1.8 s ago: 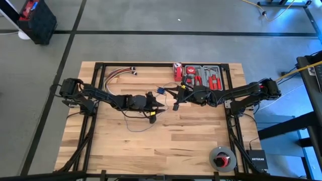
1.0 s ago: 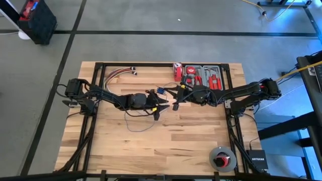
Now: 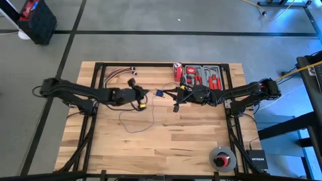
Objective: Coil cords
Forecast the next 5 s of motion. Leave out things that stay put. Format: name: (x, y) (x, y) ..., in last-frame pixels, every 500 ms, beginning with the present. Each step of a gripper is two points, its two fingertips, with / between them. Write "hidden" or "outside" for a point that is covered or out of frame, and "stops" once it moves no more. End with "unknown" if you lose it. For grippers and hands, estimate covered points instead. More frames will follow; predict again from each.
robot's left gripper: (149, 90)/(149, 90) (150, 91)/(150, 91) (152, 93)/(152, 93) (150, 91)/(150, 91) (160, 91)/(160, 91) (167, 96)/(167, 96) (166, 97)/(166, 97) (165, 95)/(165, 95) (162, 97)/(162, 98) (158, 101)/(159, 102) (154, 104)/(155, 110)

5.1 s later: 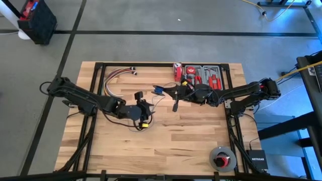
robot's left gripper: (154, 105)/(155, 110) (159, 101)/(160, 106) (161, 104)/(162, 109) (162, 104)/(162, 109) (161, 102)/(162, 107) (161, 99)/(162, 105) (162, 102)/(162, 103) (154, 96)/(154, 96) (145, 94)/(145, 94) (149, 92)/(149, 92) (163, 97)/(163, 97)

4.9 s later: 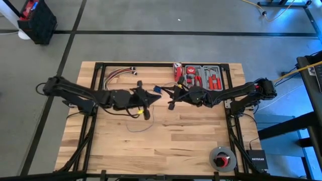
robot's left gripper: (161, 96)/(161, 96) (161, 102)/(161, 102) (155, 103)/(156, 107) (154, 100)/(155, 104) (160, 103)/(161, 107) (159, 104)/(159, 108) (158, 103)/(158, 107) (158, 103)/(158, 104) (148, 98)/(148, 98) (144, 97)/(144, 97) (157, 102)/(157, 102)
robot's right gripper: (161, 88)/(161, 88) (162, 87)/(162, 87) (161, 89)/(161, 89) (161, 89)/(161, 89) (161, 89)/(161, 89) (161, 89)/(161, 89) (161, 89)/(161, 89) (161, 89)/(161, 89) (159, 96)/(159, 96) (159, 92)/(159, 92) (156, 90)/(156, 90)

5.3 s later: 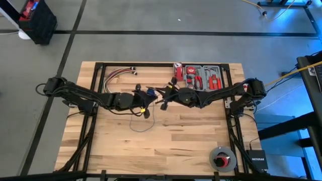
thin grey cord with blue connector: (148, 107) (148, 107) (149, 106) (150, 105) (151, 104) (152, 103) (152, 104) (153, 103) (161, 99) (167, 101) (168, 106)
robot's left gripper: (157, 98)/(157, 98) (157, 97)/(157, 97) (157, 98)/(157, 98) (155, 98)/(155, 98) (143, 90)/(143, 90) (150, 95)/(150, 95) (160, 101)/(160, 101) (160, 100)/(160, 100) (159, 100)/(159, 100) (155, 97)/(155, 97) (164, 104)/(165, 108)
robot's right gripper: (155, 89)/(155, 89) (155, 88)/(155, 88) (158, 84)/(158, 84) (164, 83)/(164, 83) (166, 91)/(166, 91) (162, 90)/(162, 89) (160, 86)/(160, 86) (156, 87)/(156, 87) (164, 79)/(164, 79) (166, 85)/(166, 85) (165, 86)/(165, 86)

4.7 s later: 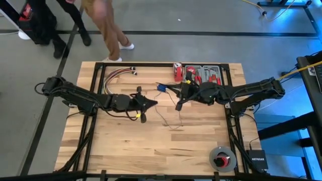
thin grey cord with blue connector: (168, 105) (169, 107) (168, 107) (167, 105) (167, 102) (165, 102) (163, 102) (162, 102) (162, 104) (161, 104) (159, 104)
robot's left gripper: (157, 103)/(157, 103) (170, 104)/(170, 109) (174, 105)/(174, 110) (171, 102)/(171, 102) (161, 102)/(161, 102) (153, 97)/(153, 97) (156, 100)/(156, 100) (159, 100)/(159, 100) (163, 102)/(163, 102) (162, 101)/(162, 104) (154, 105)/(155, 111)
robot's right gripper: (166, 86)/(166, 86) (163, 87)/(163, 87) (161, 88)/(161, 88) (162, 91)/(162, 91) (167, 91)/(167, 91) (169, 94)/(169, 94) (165, 94)/(165, 94) (160, 92)/(160, 92) (160, 92)/(160, 92) stops

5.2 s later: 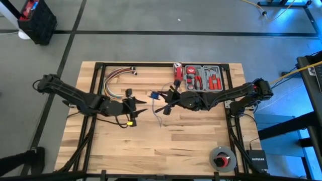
robot's left gripper: (147, 103)/(147, 108) (148, 101)/(148, 106) (150, 103)/(150, 103) (149, 105)/(149, 105) (148, 106)/(148, 106) (148, 108)/(148, 108) (148, 105)/(148, 107) (152, 101)/(153, 106) (152, 97)/(154, 102) (154, 100)/(154, 100) (163, 100)/(163, 100)
robot's right gripper: (158, 92)/(158, 92) (156, 97)/(156, 97) (155, 99)/(156, 98) (162, 100)/(162, 96) (157, 103)/(157, 98) (154, 105)/(154, 100) (156, 97)/(156, 97) (162, 85)/(162, 85) (163, 85)/(163, 85) (163, 84)/(163, 84) (160, 87)/(160, 87)

